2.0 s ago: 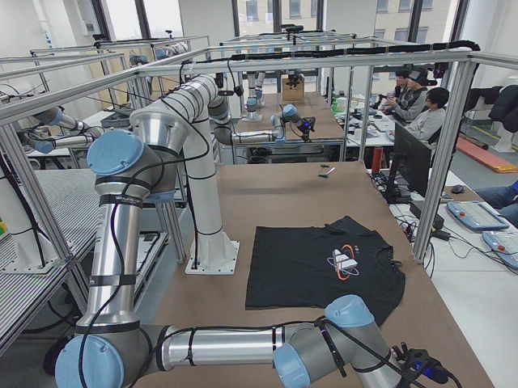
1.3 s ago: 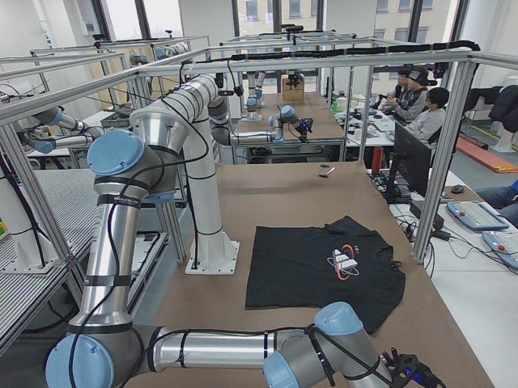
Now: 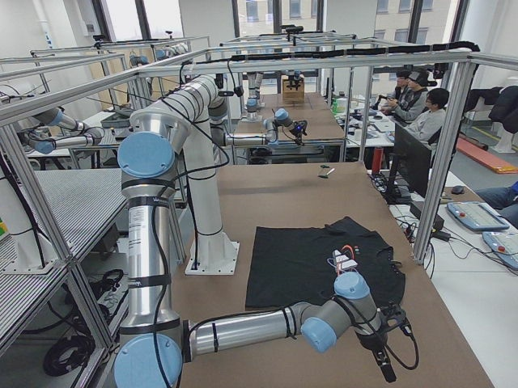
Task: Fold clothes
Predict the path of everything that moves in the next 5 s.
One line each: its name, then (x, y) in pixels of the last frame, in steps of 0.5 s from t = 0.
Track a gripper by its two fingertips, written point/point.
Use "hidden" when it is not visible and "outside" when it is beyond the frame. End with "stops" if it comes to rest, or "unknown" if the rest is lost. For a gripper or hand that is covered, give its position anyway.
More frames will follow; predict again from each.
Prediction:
left gripper: (300, 146)/(303, 145) (301, 146)/(303, 145) (302, 146)/(304, 145) (302, 145)/(305, 145) (303, 145)/(305, 145) (303, 145)/(305, 145) (303, 146)/(306, 145) (303, 146)/(306, 145) (303, 146)/(306, 145) (312, 158)/(314, 158) (321, 173)/(325, 172)
right gripper: (388, 382)/(395, 380) (382, 363)/(388, 360) (376, 343)/(381, 341) (374, 339)/(379, 338) (373, 339)/(378, 338) (374, 330)/(376, 329) (366, 307)/(368, 306) (358, 283)/(360, 282) (355, 272)/(357, 271) (354, 274)/(357, 273) (353, 279)/(357, 277)

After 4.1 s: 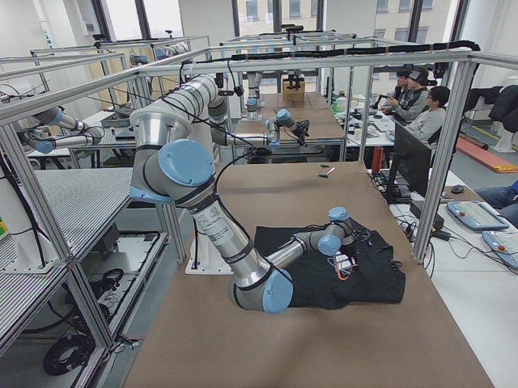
left gripper: (303, 146)/(306, 145) (313, 161)/(316, 160) (323, 175)/(326, 174) (333, 192)/(336, 191) (342, 210)/(344, 209) (346, 215)/(348, 214) (348, 213)/(350, 213) (350, 211)/(352, 211) (349, 220)/(350, 220) (348, 229)/(350, 229) (350, 233)/(352, 233)
right gripper: (355, 271)/(357, 270) (354, 275)/(357, 274) (352, 280)/(357, 278) (352, 282)/(356, 280) stops

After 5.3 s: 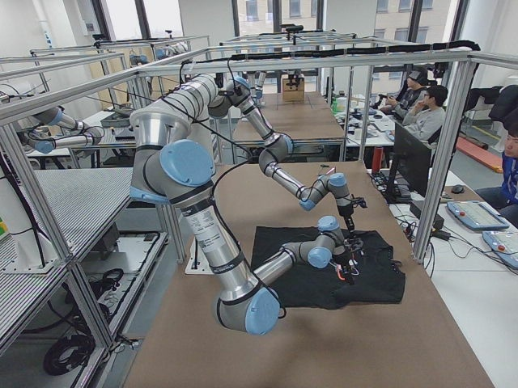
left gripper: (351, 234)/(353, 234) (350, 238)/(353, 237) (341, 236)/(344, 235) (330, 232)/(333, 231) (314, 225)/(318, 223) (304, 225)/(307, 224) (298, 229)/(300, 227) (297, 229)/(300, 227) (297, 229)/(300, 227) stops
right gripper: (350, 285)/(354, 283) (349, 285)/(353, 283) (347, 285)/(351, 283) (345, 285)/(349, 283) (334, 285)/(339, 283) (309, 290)/(314, 288) (281, 295)/(286, 294) (266, 300)/(271, 299) (251, 305)/(255, 304) (245, 307)/(249, 305) (245, 306)/(248, 305)

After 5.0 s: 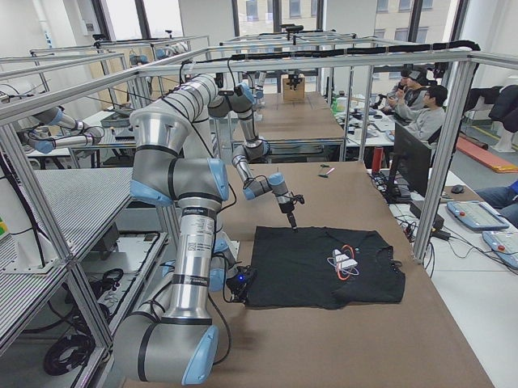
black printed T-shirt: (325, 268) (325, 268) (325, 268) (325, 268) (325, 268) (325, 267) (325, 267) (322, 265) (321, 263) (331, 263) (341, 263)
left gripper: (295, 232)/(297, 230) (282, 230)/(285, 229) (270, 229)/(272, 227) (259, 227)/(261, 226) (258, 226)/(260, 226) (257, 226)/(258, 225) (255, 225)/(257, 224) (256, 217)/(258, 217) (259, 210)/(261, 210) (280, 206)/(282, 206) (301, 202)/(303, 201)
right gripper: (245, 306)/(248, 305) (245, 305)/(248, 304) (245, 304)/(248, 303) (245, 303)/(248, 302) (245, 302)/(248, 302) (245, 302)/(248, 301) (245, 301)/(248, 300) (246, 290)/(249, 289) (250, 280)/(253, 279) (286, 278)/(288, 277) (321, 275)/(323, 274)

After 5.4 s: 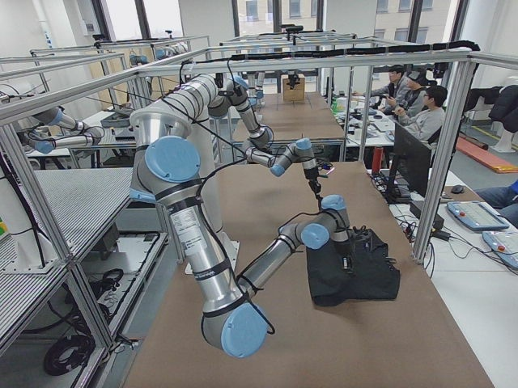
left gripper: (318, 199)/(320, 198) (338, 206)/(340, 206) (356, 214)/(359, 213) (358, 215)/(361, 214) (359, 217)/(363, 215) stops
right gripper: (349, 273)/(351, 272) (367, 280)/(369, 279) (384, 287)/(386, 286) (384, 292)/(388, 291) (374, 297)/(380, 295) (350, 302)/(355, 300) (330, 306)/(335, 305) (324, 310)/(328, 308) (318, 304)/(322, 303) (313, 296)/(316, 295) (286, 283)/(289, 282)

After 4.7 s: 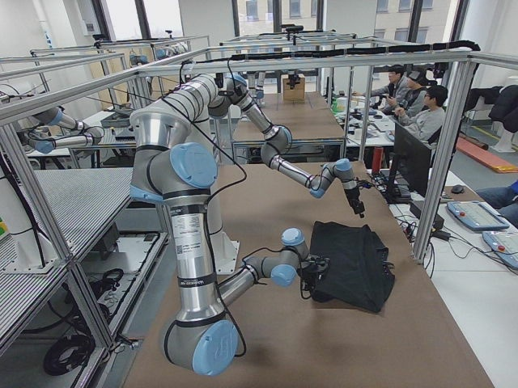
black printed T-shirt: (350, 266) (343, 268) (337, 271) (337, 271) (337, 271) (334, 271) (330, 271) (319, 272) (295, 274) (291, 275) (289, 275)
left gripper: (361, 218)/(364, 217) (361, 219)/(365, 217) (361, 219)/(365, 217) (361, 220)/(364, 218) (360, 221)/(363, 219) (360, 222)/(363, 220) (360, 223)/(363, 221) (359, 224)/(363, 222) (354, 223)/(357, 221) (335, 220)/(339, 218) (325, 218)/(329, 217)
right gripper: (311, 293)/(313, 293) (272, 277)/(276, 276) (238, 263)/(243, 262) (260, 278)/(265, 277) (282, 293)/(287, 291) (279, 290)/(283, 289) (273, 286)/(277, 285) (259, 279)/(261, 278) (236, 269)/(239, 268) (246, 271)/(251, 269) (252, 272)/(257, 270)

